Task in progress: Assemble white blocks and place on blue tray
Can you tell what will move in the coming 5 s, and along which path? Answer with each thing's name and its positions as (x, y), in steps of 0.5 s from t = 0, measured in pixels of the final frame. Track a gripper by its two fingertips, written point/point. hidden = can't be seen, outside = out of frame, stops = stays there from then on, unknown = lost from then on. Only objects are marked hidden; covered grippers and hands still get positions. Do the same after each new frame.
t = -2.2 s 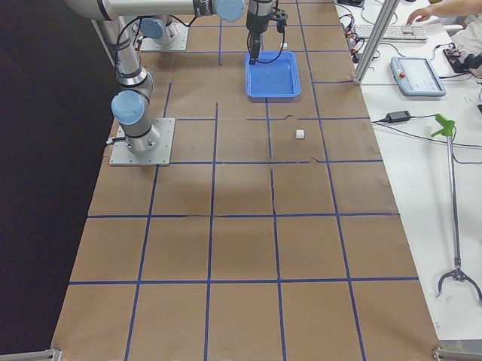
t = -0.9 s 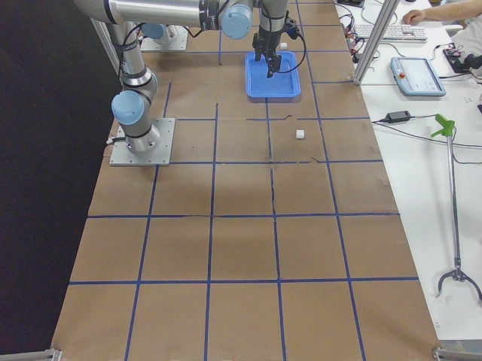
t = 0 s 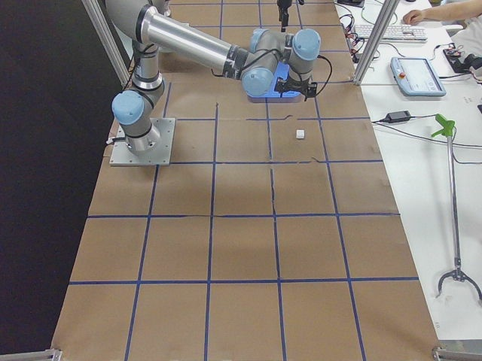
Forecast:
small white block: hidden hidden (284, 46) (284, 44) (281, 48) (278, 51) (275, 54) hidden hidden hidden hidden
robot's left gripper: (280, 22)/(282, 31) (282, 37)/(284, 47) (282, 41)/(284, 50) (282, 44)/(283, 48) (282, 36)/(281, 39) (279, 41)/(275, 44) (276, 54)/(270, 55) (275, 68)/(268, 68) (272, 73)/(265, 74) (277, 67)/(261, 68) (276, 40)/(258, 42)
robot's right gripper: (283, 96)/(304, 99) (292, 113)/(313, 115) (293, 128)/(312, 128) (291, 131)/(310, 131) (293, 133)/(307, 133) (296, 134)/(304, 134) (301, 128)/(309, 127) (291, 106)/(299, 106) (285, 101)/(293, 100) (284, 98)/(292, 97) (282, 94)/(290, 94)

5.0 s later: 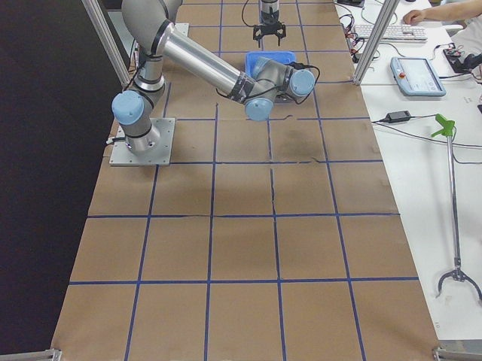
robot's left gripper: (276, 44)/(259, 45) (268, 9)/(249, 11) outside/(245, 1) outside outside outside stops
robot's right gripper: (283, 95)/(290, 95) (279, 82)/(286, 81) (276, 71)/(283, 72) (273, 73)/(279, 73) (269, 76)/(275, 77) stops

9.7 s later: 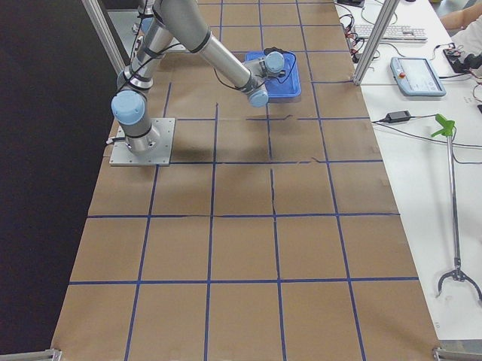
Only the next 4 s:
robot's right gripper: (265, 76)/(274, 76) (265, 76)/(274, 76) (265, 75)/(274, 76) (264, 74)/(274, 75) (263, 71)/(280, 73) (265, 69)/(282, 75) (273, 72)/(288, 83) (272, 72)/(282, 86) (265, 54)/(268, 69)

